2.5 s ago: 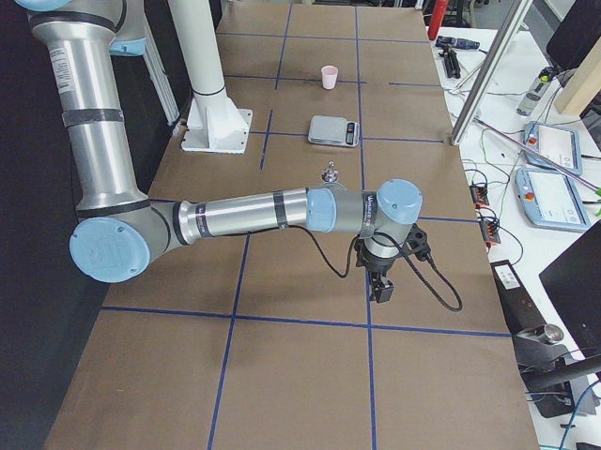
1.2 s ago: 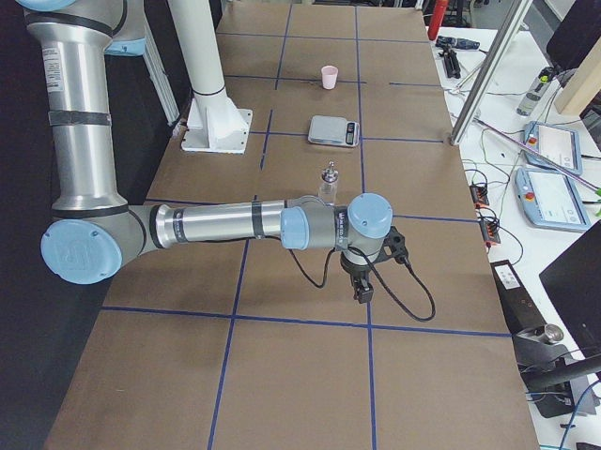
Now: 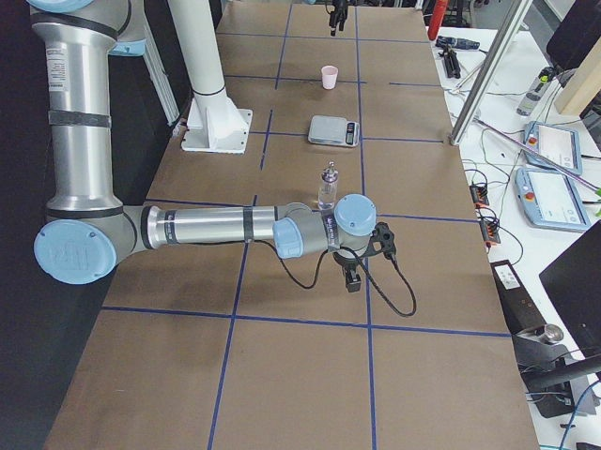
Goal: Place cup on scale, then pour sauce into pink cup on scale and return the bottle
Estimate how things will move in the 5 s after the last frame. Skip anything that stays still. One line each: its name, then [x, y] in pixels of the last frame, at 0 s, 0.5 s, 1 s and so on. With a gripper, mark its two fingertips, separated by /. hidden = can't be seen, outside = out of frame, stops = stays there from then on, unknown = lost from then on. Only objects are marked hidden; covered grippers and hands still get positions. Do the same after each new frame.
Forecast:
pink cup: [329, 77] [329, 77] [329, 77] [329, 77] [329, 77] [329, 77] [330, 78] [331, 79] [328, 90] [327, 100] [328, 107]
robot's left gripper: [340, 34]/[333, 39] [332, 55]/[327, 61] [330, 61]/[325, 68] [333, 62]/[329, 70] [333, 66]/[330, 72] [332, 70]/[329, 76] [330, 74]/[329, 77] [331, 75]/[331, 76] [330, 87]/[330, 87] [329, 101]/[329, 102] [331, 112]/[331, 112]

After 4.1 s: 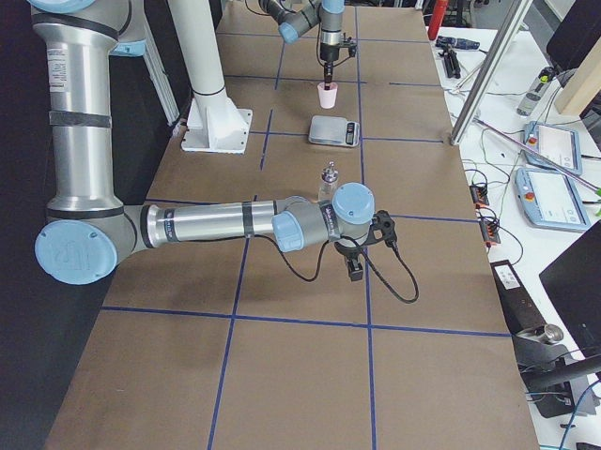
pink cup: [327, 95] [327, 102] [328, 109] [329, 117] stops
robot's left gripper: [328, 91]/[328, 91] [331, 106]/[331, 106] [330, 113]/[330, 113] [329, 114]/[329, 114] [329, 113]/[329, 115] [331, 93]/[331, 99] [349, 70]/[349, 76] [365, 64]/[365, 70] [370, 60]/[369, 67] [370, 56]/[368, 64] [369, 53]/[365, 61]
robot's right gripper: [344, 245]/[353, 274] [342, 244]/[351, 273] [341, 243]/[350, 272] [341, 242]/[349, 272] [341, 243]/[349, 272] [341, 231]/[349, 260] [325, 209]/[332, 236] [301, 183]/[306, 206] [298, 180]/[303, 200] [308, 175]/[309, 194] [316, 179]/[316, 198]

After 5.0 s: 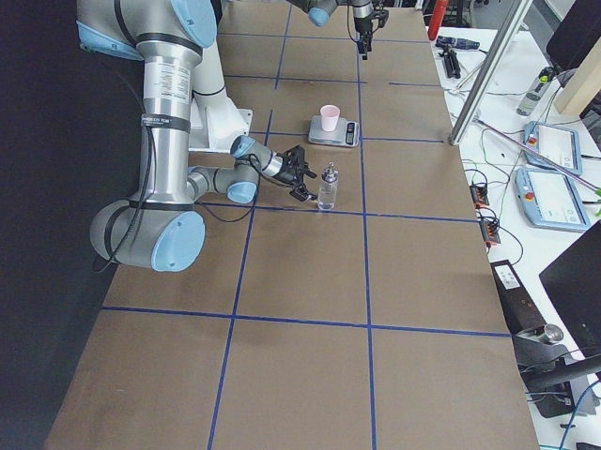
clear glass sauce bottle with metal spout: [328, 188] [328, 188] [328, 188] [328, 188] [328, 188] [328, 188] [329, 187] [332, 182] [335, 173] [337, 161] [338, 150]
robot's right gripper: [316, 178]/[316, 198] [322, 183]/[321, 202] [325, 181]/[324, 201] [326, 182]/[326, 201] [326, 184]/[326, 203] [330, 187]/[330, 205] [335, 185]/[334, 201] [338, 184]/[339, 196] [342, 174]/[344, 186] [345, 159]/[347, 170] [345, 151]/[348, 161]

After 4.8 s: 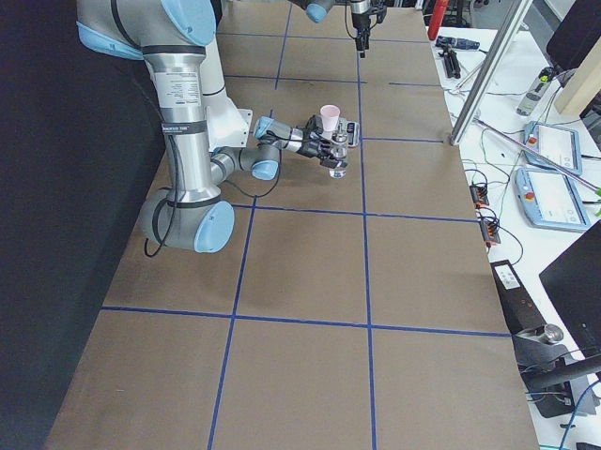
clear glass sauce bottle with metal spout: [338, 153] [338, 144] [339, 136] [339, 128] [337, 130] [337, 131] [338, 131] [339, 131] [340, 130] [343, 128] [344, 126]
robot's right gripper: [345, 155]/[347, 165] [344, 144]/[347, 152] [342, 141]/[346, 144] [343, 138]/[348, 137] [343, 141]/[347, 136] [342, 142]/[346, 135] [343, 140]/[347, 131] [345, 138]/[349, 127] [347, 137]/[352, 124] [351, 136]/[355, 122] [352, 135]/[356, 120]

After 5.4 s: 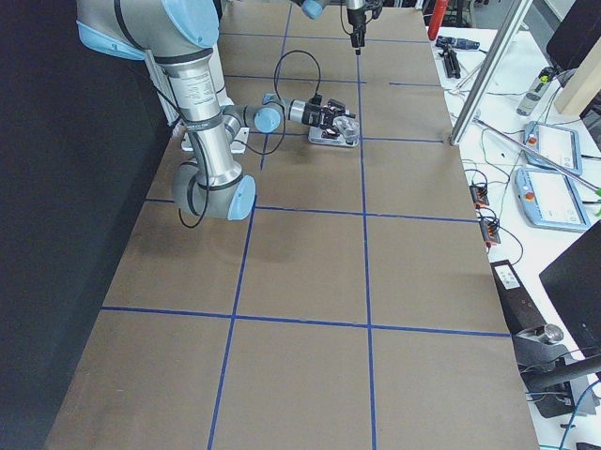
clear glass sauce bottle with metal spout: [344, 126] [344, 124] [344, 123] [344, 122] [341, 122] [339, 121] [336, 121] [333, 138] [330, 157] [329, 173] [330, 185]
robot's right gripper: [352, 134]/[356, 119] [352, 133]/[356, 117] [352, 131]/[356, 116] [351, 130]/[355, 115] [348, 133]/[352, 120] [346, 133]/[350, 124] [343, 130]/[347, 129] [340, 139]/[343, 146] [337, 158]/[339, 170] [337, 176]/[338, 188] [339, 186]/[339, 199]

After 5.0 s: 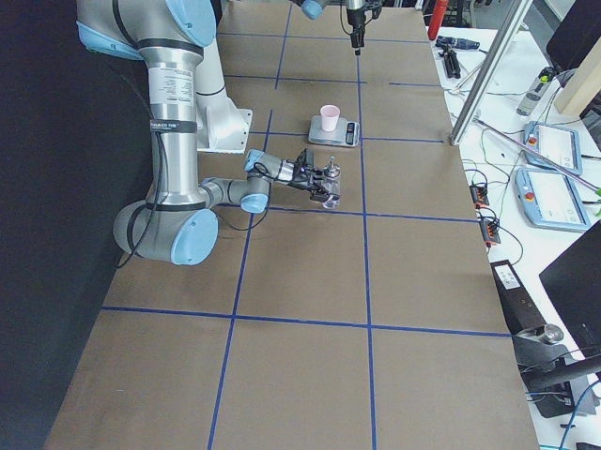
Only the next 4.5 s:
robot's right gripper: [339, 186]/[339, 198] [338, 190]/[339, 202] [338, 191]/[338, 203] [335, 188]/[335, 207] [334, 187]/[335, 205] [329, 182]/[330, 201] [320, 184]/[321, 202] [308, 188]/[310, 206] [298, 203]/[300, 222] [299, 217]/[302, 237]

